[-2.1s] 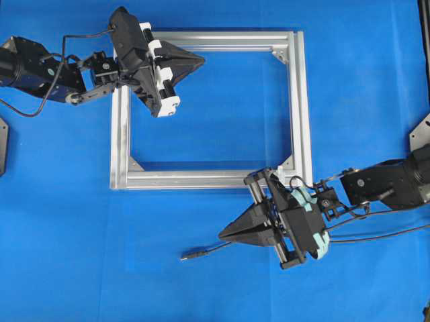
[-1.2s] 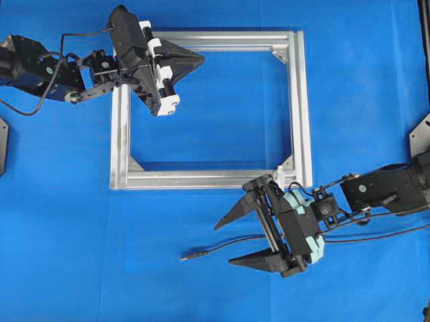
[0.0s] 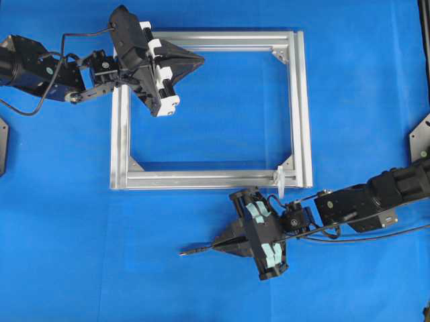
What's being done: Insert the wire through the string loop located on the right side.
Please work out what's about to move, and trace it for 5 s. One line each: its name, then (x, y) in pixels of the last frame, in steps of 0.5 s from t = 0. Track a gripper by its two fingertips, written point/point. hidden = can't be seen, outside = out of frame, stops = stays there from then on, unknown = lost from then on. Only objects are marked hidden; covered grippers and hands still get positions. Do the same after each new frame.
black wire with plug: (304, 238) (304, 238) (304, 238) (304, 238) (306, 237) (323, 228) (356, 210) (361, 191) (358, 176) stops
robot's right gripper: (209, 248)/(209, 246) (209, 248)/(209, 247) (211, 249)/(211, 248) (211, 248)/(211, 247) (211, 248)/(211, 247) (246, 240)/(245, 239) (316, 217)/(316, 216) (325, 201)/(324, 200) (318, 179)/(318, 178) stops

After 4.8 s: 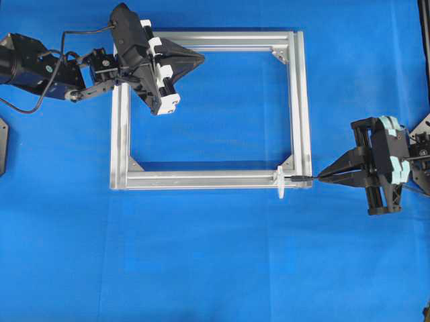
black wire with plug: (358, 176) (358, 176) (358, 176) (348, 183) (341, 186) stops
robot's left gripper: (200, 60)/(201, 62) (200, 60)/(201, 63) (200, 60)/(201, 62) (201, 59)/(202, 62) (201, 61)/(202, 64) (212, 135)/(213, 138) (206, 191)/(206, 194) (259, 180)/(259, 184) (265, 172)/(265, 193) (260, 167)/(261, 209) (258, 170)/(259, 209)
robot's right gripper: (317, 179)/(317, 178) (317, 179)/(317, 178) (317, 179)/(317, 178) (296, 182)/(296, 181) (278, 186)/(277, 185) stops

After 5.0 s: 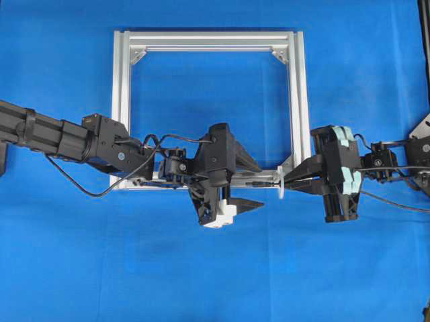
black wire with plug: (339, 187) (339, 187) (339, 187) (338, 187) (333, 188) (308, 190) (283, 191) (274, 190) (269, 187) (265, 184) (273, 185)
robot's left gripper: (258, 170)/(259, 209) (258, 170)/(259, 209) (258, 171)/(259, 209) (261, 185)/(262, 192) (261, 185)/(262, 192) (237, 181)/(237, 187) (163, 168)/(162, 175) (109, 165)/(108, 172) (100, 168)/(99, 174) (102, 154)/(98, 189) (98, 150)/(92, 182)
robot's right gripper: (278, 186)/(277, 185) (278, 186)/(277, 185) (278, 185)/(278, 185) (278, 186)/(278, 185) (284, 204)/(281, 170) (288, 209)/(284, 165) (289, 208)/(285, 165) stops

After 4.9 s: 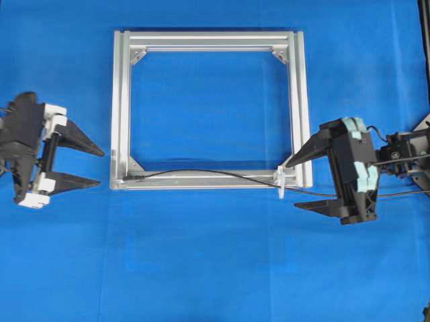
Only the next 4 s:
robot's left gripper: (100, 152)/(95, 184) (91, 144)/(85, 177) (93, 146)/(87, 178) stops
robot's right gripper: (290, 211)/(285, 164) (294, 208)/(288, 160) (294, 209)/(287, 160) (294, 208)/(287, 160) (293, 205)/(287, 156) stops

